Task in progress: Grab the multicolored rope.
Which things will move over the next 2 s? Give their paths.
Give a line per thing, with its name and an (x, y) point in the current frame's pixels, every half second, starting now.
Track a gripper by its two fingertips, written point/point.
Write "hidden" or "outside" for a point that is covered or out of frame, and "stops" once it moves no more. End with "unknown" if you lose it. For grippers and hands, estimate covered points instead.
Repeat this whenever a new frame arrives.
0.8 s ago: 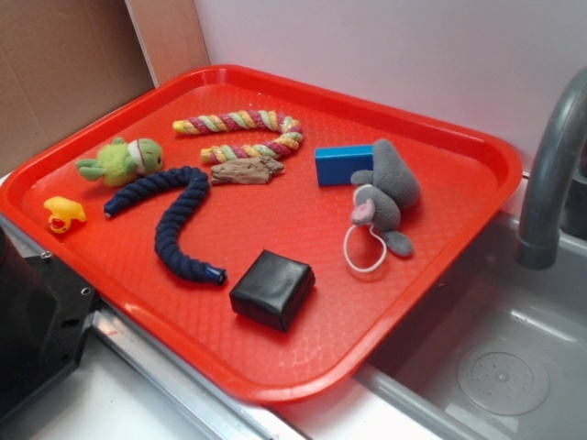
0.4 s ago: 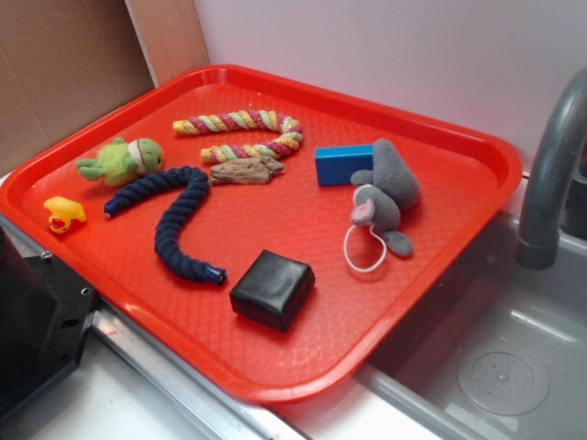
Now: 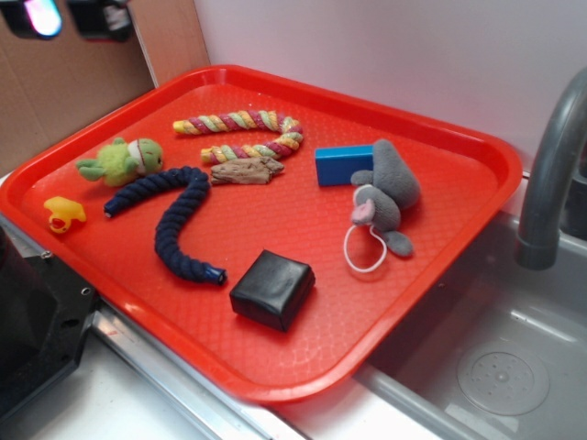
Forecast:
multicolored rope: (246, 135) (246, 135) (246, 135) (245, 133) (218, 121)
robot's right gripper: (60, 30)/(117, 34) (150, 84)/(216, 69) (232, 115)/(292, 113) (280, 133)/(334, 136) (255, 140)/(282, 144)

